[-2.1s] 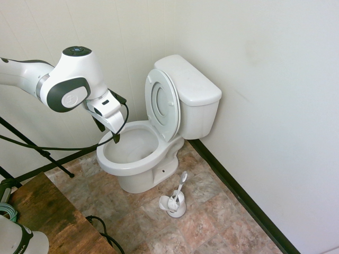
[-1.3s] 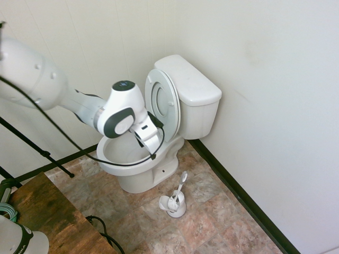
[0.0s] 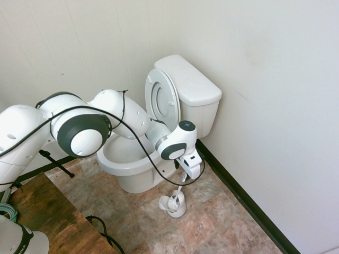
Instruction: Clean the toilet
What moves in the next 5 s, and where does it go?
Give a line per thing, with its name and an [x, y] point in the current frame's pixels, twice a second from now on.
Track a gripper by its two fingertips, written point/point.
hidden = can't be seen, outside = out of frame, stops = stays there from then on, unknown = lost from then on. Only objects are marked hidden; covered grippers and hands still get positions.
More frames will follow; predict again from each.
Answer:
white toilet brush: [177, 192] [177, 192] [177, 192] [177, 192] [178, 192] [176, 195] [173, 197] [170, 194] [165, 179] [145, 148] [119, 119]
robot gripper: [177, 168]/[186, 181] [178, 173]/[187, 185] [179, 173]/[188, 185] [179, 176]/[186, 183] [181, 178]/[184, 181] [177, 183]/[180, 186] [172, 189]/[175, 192] [167, 188]/[170, 192] [159, 167]/[163, 171] [134, 129]/[138, 132] [102, 97]/[107, 100]

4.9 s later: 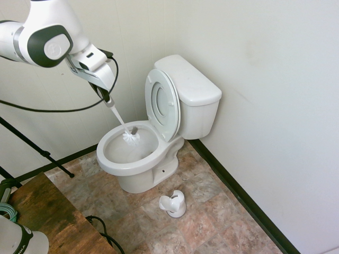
white toilet brush: [120, 121] [115, 114] [122, 117] [128, 124] [126, 128] [125, 133] [126, 140] [132, 148] [138, 145] [145, 137] [137, 129]
robot gripper: [103, 98]/[108, 101] [100, 93]/[104, 95] [110, 98]/[114, 99] [117, 105]/[121, 107] [115, 111]/[118, 113] [112, 118]/[115, 120] [113, 129]/[116, 131] [121, 141]/[124, 144] [128, 136]/[131, 139] [135, 123]/[138, 126] [129, 114]/[131, 116]

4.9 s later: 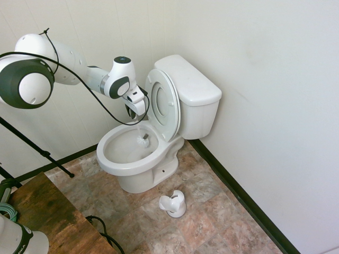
white toilet brush: [139, 131] [127, 119] [136, 133] [152, 145] [170, 178] [162, 181] [164, 187] [165, 190] [170, 193] [174, 193] [176, 193]
robot gripper: [131, 116]/[133, 119] [115, 103]/[119, 105] [122, 113]/[125, 115] [142, 126]/[145, 130] [162, 162]/[164, 166] [157, 169]/[158, 173] [159, 176]/[161, 179] [162, 179]/[163, 182] [169, 183]/[171, 186] [173, 181]/[175, 185] [177, 178]/[180, 184]

